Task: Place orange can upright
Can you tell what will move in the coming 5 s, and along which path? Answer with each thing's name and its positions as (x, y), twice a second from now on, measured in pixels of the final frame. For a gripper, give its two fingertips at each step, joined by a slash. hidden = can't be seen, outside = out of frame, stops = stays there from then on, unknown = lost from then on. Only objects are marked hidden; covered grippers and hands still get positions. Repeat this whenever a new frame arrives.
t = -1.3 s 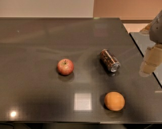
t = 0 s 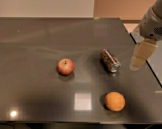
orange soda can: (110, 61) (110, 61) (110, 61) (110, 61) (110, 61) (110, 61) (110, 61) (110, 61) (111, 60) (111, 59) (111, 53)
robot gripper: (133, 69)/(134, 31) (121, 64)/(131, 35) (110, 60)/(128, 39) (101, 57)/(126, 42) (98, 55)/(125, 44) (96, 55)/(124, 46) (94, 57)/(123, 48) (96, 60)/(120, 52) (99, 60)/(117, 54) (102, 58)/(114, 53) (101, 52)/(112, 47)

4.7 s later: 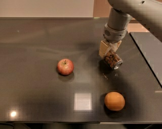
orange soda can: (111, 58) (110, 52) (108, 46) (107, 45) (107, 46) (108, 47) (111, 49) (112, 51) (112, 54) (112, 55) (113, 57)
robot gripper: (102, 57)/(114, 52) (101, 51)/(111, 45) (100, 46)/(108, 38) (100, 46)/(106, 35) (102, 46)/(106, 35) (104, 48)/(109, 36) (108, 50)/(112, 38) (109, 52)/(113, 41) (110, 55)/(114, 44) (109, 56)/(114, 45) (114, 63)/(117, 43)

